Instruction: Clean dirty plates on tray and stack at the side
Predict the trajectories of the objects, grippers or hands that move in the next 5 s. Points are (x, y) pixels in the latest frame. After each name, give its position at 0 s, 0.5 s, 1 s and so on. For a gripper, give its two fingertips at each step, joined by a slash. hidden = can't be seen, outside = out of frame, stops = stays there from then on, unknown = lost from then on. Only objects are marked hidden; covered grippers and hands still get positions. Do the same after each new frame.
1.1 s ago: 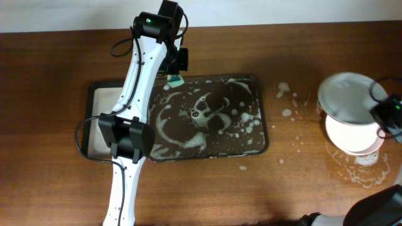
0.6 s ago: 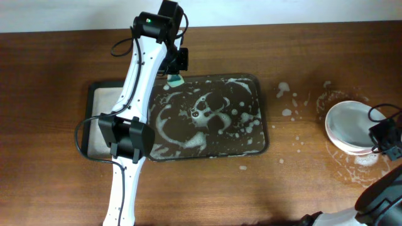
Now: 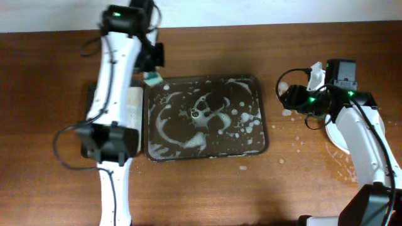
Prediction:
green and yellow sponge: (153, 78) (121, 112) (134, 117) stops
robot's left gripper: (155, 69)/(155, 69) (113, 118)/(128, 115) (74, 74)/(110, 64) (74, 75)/(110, 65) (74, 75)/(111, 65) (74, 75)/(111, 65) (69, 66)/(107, 56) (77, 144)/(109, 132) (73, 147)/(109, 137) (82, 150)/(116, 141) (82, 150)/(116, 141)
robot's right gripper: (280, 98)/(296, 103) (269, 86)/(285, 88) (280, 75)/(300, 76) (303, 94)/(344, 90) (289, 129)/(327, 121) (277, 140)/(309, 134) stops

